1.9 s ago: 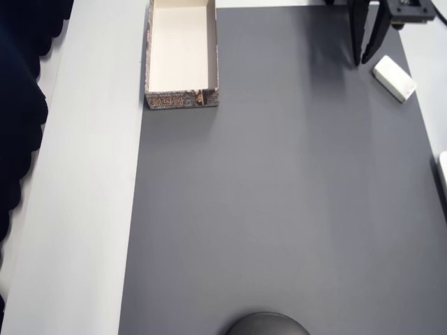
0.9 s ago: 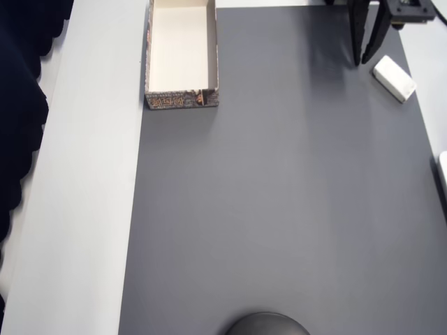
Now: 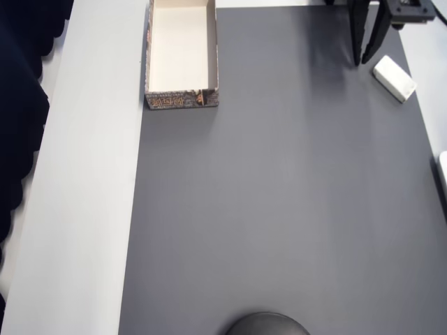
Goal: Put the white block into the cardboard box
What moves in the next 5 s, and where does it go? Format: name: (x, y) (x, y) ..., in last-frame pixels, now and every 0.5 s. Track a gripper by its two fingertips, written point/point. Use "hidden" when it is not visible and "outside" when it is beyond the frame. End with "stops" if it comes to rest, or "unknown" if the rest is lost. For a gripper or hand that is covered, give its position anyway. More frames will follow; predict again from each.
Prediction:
black robot gripper: (357, 64)/(364, 62) (357, 64)/(364, 62) (354, 64)/(361, 62) (361, 51)/(368, 50) (372, 51)/(378, 48) (386, 60)/(391, 56) (390, 61)/(397, 56) (396, 58)/(406, 42) (398, 55)/(411, 31) (396, 53)/(410, 25) (395, 52)/(410, 23)

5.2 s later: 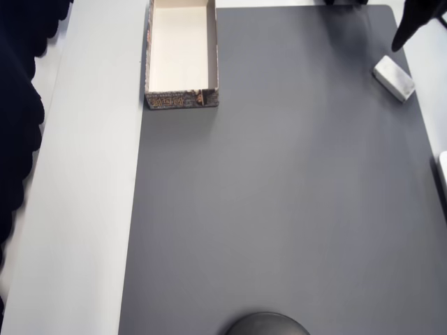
black robot gripper: (395, 50)/(409, 22) (391, 52)/(407, 23) (392, 62)/(407, 33) (391, 68)/(406, 38) (390, 73)/(406, 43) (387, 80)/(403, 49) (384, 82)/(400, 52) (382, 84)/(399, 54) (379, 87)/(397, 56) (380, 92)/(398, 61) (382, 93)/(399, 67)

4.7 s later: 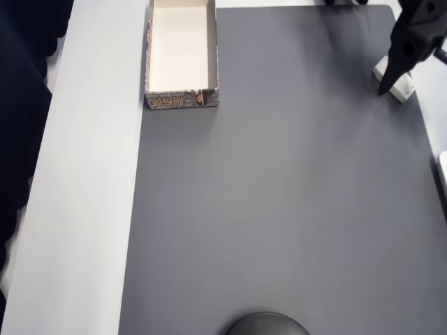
white block: (395, 79) (394, 81) (393, 82) (391, 74) (384, 57) (345, 40) (262, 15) (211, 12) (189, 26) (185, 37) (181, 49)
black robot gripper: (381, 94)/(400, 64) (383, 92)/(399, 69) (384, 90)/(398, 72) (381, 81)/(395, 64) (372, 62)/(392, 46) (331, 43)/(355, 32) (249, 15)/(274, 12) (200, 11)/(223, 11) (179, 24)/(200, 24) (175, 35)/(196, 36) (171, 47)/(191, 47)

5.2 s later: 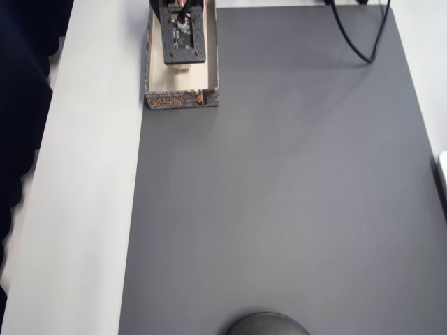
black robot gripper: (172, 47)/(193, 47) (173, 47)/(193, 47) (170, 50)/(203, 47) (169, 41)/(207, 38) (170, 15)/(206, 12) outside (334, 25)/(341, 23) (387, 26)/(394, 23) (387, 41)/(394, 39) (368, 53)/(375, 51) (362, 61)/(369, 59)

